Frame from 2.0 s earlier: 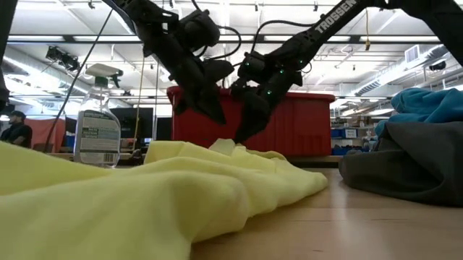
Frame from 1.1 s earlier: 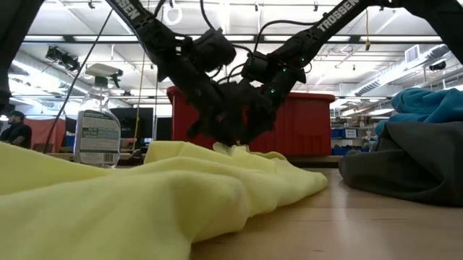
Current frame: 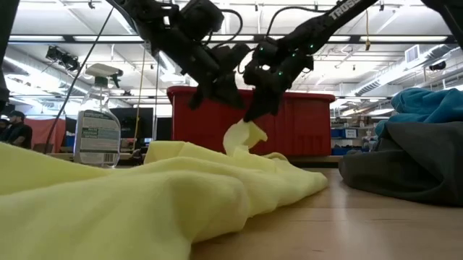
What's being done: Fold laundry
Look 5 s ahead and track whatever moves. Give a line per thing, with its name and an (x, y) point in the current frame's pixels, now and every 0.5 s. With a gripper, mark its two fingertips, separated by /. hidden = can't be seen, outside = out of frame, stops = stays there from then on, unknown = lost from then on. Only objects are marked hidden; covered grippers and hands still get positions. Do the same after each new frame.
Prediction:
robot's left gripper: (246, 107)/(246, 107) (238, 141)/(250, 136) (233, 150)/(237, 150) (235, 122)/(235, 122) (235, 117)/(239, 114) (236, 128)/(245, 124) (227, 133)/(231, 132) (222, 118)/(222, 118) (222, 108)/(223, 108) (255, 138)/(257, 136) (211, 148)/(216, 143)
robot's right gripper: (244, 120)/(244, 120) (240, 129)/(240, 129) (243, 131)/(243, 131) (246, 132)/(246, 132) (240, 120)/(240, 120) (236, 113)/(236, 113) (237, 111)/(237, 111) (247, 131)/(247, 131) (247, 135)/(247, 135) (268, 151)/(269, 152) (280, 138)/(286, 144)

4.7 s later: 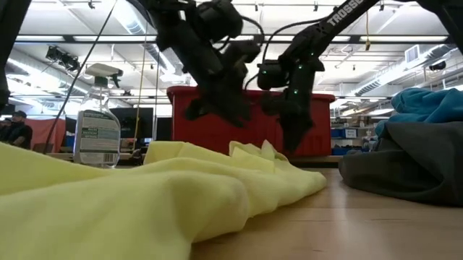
yellow cloth: (137, 196) (129, 198) (120, 199) (111, 201) (111, 201) (111, 201) (111, 201) (111, 201) (107, 175) (106, 130) (125, 126)
robot's left gripper: (244, 127)/(251, 121) (195, 165)/(199, 162) (180, 165)/(183, 164) (191, 121)/(192, 117) (181, 26)/(178, 13) outside outside outside outside outside (77, 92)/(77, 92)
robot's right gripper: (285, 153)/(289, 154) (264, 139)/(271, 145) (247, 132)/(261, 142) (227, 115)/(241, 126) (217, 81)/(229, 100) (260, 13)/(257, 49) (140, 9)/(159, 59) outside/(94, 209) outside outside (209, 79)/(210, 80)

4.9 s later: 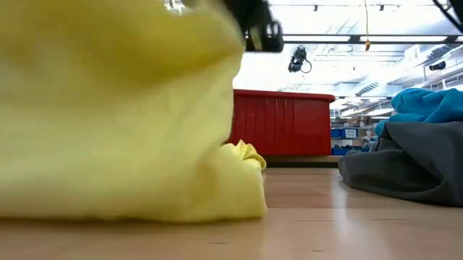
yellow cloth: (119, 116) (148, 170) (148, 170) (148, 170) (142, 148) (136, 126) (122, 157) (124, 163) (124, 165) (125, 166) (128, 168)
robot's left gripper: (38, 40)/(38, 40) (123, 144)/(124, 142) (106, 104)/(96, 90) (33, 118)/outside (14, 195)/outside outside (41, 110)/(39, 109) (68, 132)/(60, 127) outside outside outside
robot's right gripper: (213, 49)/(213, 50) (219, 137)/(231, 141) (207, 112)/(223, 121) (173, 89)/(195, 108) (225, 193)/(237, 195) outside (217, 120)/(217, 120) (210, 132)/(227, 140) (159, 15)/(180, 44) (179, 85)/(201, 110) (184, 152)/(199, 158)

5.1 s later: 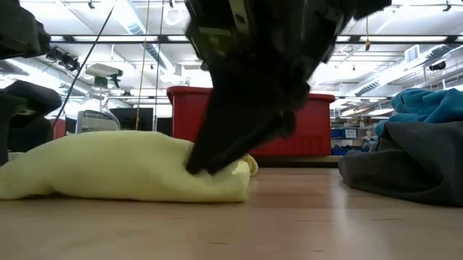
yellow cloth: (128, 169) (126, 161) (123, 153) (119, 155) (115, 158) (103, 161) (90, 163) (70, 163) (22, 156) (5, 154) (7, 154)
robot's left gripper: outside outside (63, 100)/(62, 100) (85, 166)/(85, 167) (147, 94)/(147, 93) (67, 169)/(67, 169) (33, 91)/(33, 90) (78, 143)/(78, 142) outside outside outside
robot's right gripper: (194, 171)/(205, 176) outside (196, 105)/(196, 105) (211, 126)/(219, 131) (171, 113)/(173, 115) (191, 160)/(192, 160) (137, 134)/(137, 135) (195, 58)/(195, 58) (213, 44)/(214, 45) (209, 41)/(209, 41) (180, 16)/(180, 16)

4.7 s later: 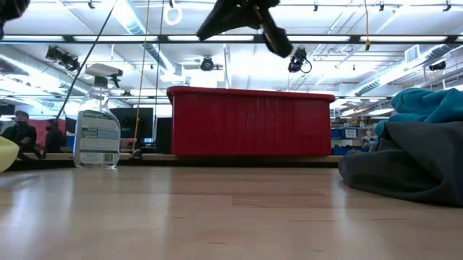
red plastic bin: (250, 122) (250, 122) (250, 122) (250, 122) (250, 122) (251, 122) (255, 122) (259, 123) (262, 127) (264, 127) (266, 125)
robot's left gripper: outside (26, 51)/(15, 35) (49, 57)/(43, 43) (118, 71)/(122, 61) (185, 63)/(187, 55) (205, 71)/(206, 63) (218, 72)/(221, 65) (229, 78)/(232, 71) (228, 104)/(233, 97) (238, 104)/(243, 96) (236, 107)/(241, 98)
robot's right gripper: (200, 40)/(201, 40) outside (182, 14)/(183, 15) (217, 62)/(217, 63) (243, 83)/(243, 83) (264, 83)/(264, 84) (268, 96)/(268, 97) (262, 85)/(262, 85) (262, 67)/(262, 67) (260, 99)/(266, 104) (247, 123)/(257, 132)

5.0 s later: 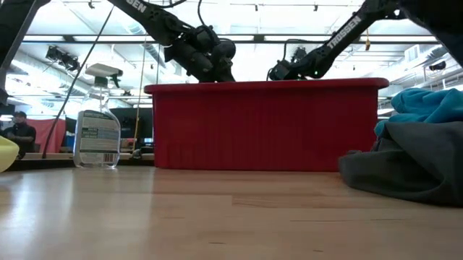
red plastic bin: (266, 125) (266, 125) (266, 125) (266, 125) (266, 125) (268, 125) (270, 125) (271, 126) (249, 121) (243, 121) (243, 121)
white cloth: hidden hidden hidden (233, 110) (248, 81) (278, 53) (306, 40) (331, 27) (271, 30) (287, 45) (275, 64)
robot's left gripper: (236, 107)/(241, 98) (237, 107)/(242, 98) (233, 111)/(238, 103) (228, 89)/(233, 80) (236, 56)/(238, 45) (276, 61)/(278, 48) (289, 78)/(293, 68) (278, 93)/(284, 90) (255, 87)/(261, 86) (245, 75)/(250, 72) (252, 43)/(258, 37)
robot's right gripper: (247, 123)/(257, 132) (241, 136)/(252, 148) (228, 144)/(239, 155) (226, 116)/(227, 118) (251, 32)/(251, 34) outside outside outside outside outside outside

